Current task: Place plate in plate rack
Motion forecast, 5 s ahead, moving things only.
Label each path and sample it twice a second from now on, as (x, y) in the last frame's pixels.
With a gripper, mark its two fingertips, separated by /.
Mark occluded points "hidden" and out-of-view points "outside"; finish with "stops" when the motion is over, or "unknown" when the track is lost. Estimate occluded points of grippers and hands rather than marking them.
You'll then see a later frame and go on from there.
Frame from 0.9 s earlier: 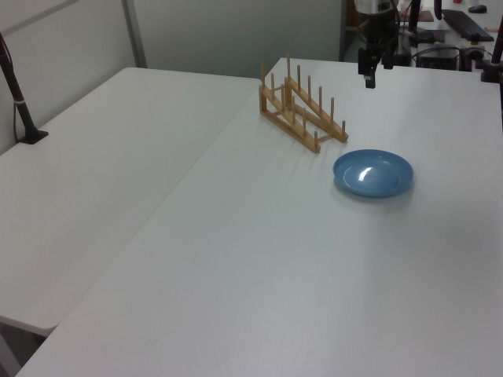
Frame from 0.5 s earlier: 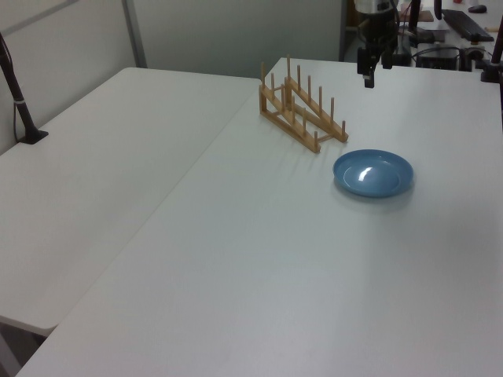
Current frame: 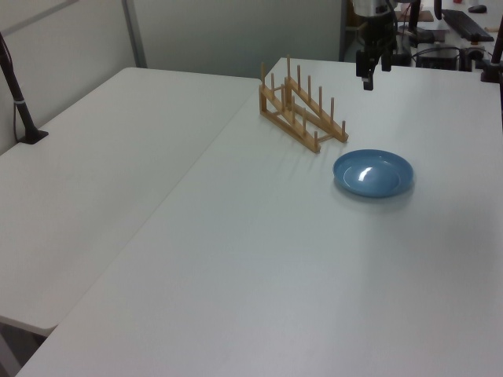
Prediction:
blue plate: (373, 174) (373, 174) (373, 174) (373, 174) (373, 174) (373, 174) (373, 176) (368, 177) (361, 172) (339, 138) (303, 83)
gripper: (386, 72)/(369, 90) (381, 78)/(365, 93) (375, 81)/(359, 94) (372, 91)/(360, 104) (375, 115)/(372, 128) (368, 152)/(367, 162) (368, 157)/(368, 162) (368, 159)/(368, 161) (364, 153)/(364, 154) (347, 116)/(347, 117) (315, 58)/(315, 59)

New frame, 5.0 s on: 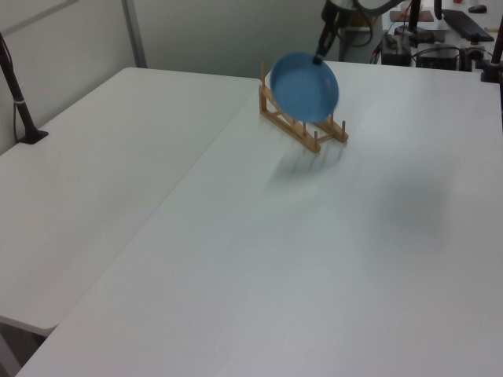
blue plate: (304, 87) (292, 47) (292, 42) (291, 39) (288, 44) (289, 57) (292, 68) (292, 72) stops
gripper: (317, 64)/(317, 65) (311, 26)/(310, 27) (315, 18)/(314, 19) (313, 21)/(312, 21) (310, 28)/(309, 29) (310, 35)/(309, 36) (313, 49)/(312, 50) (317, 48)/(311, 58) (325, 45)/(311, 62) (346, 59)/(331, 68) (368, 91)/(349, 104)

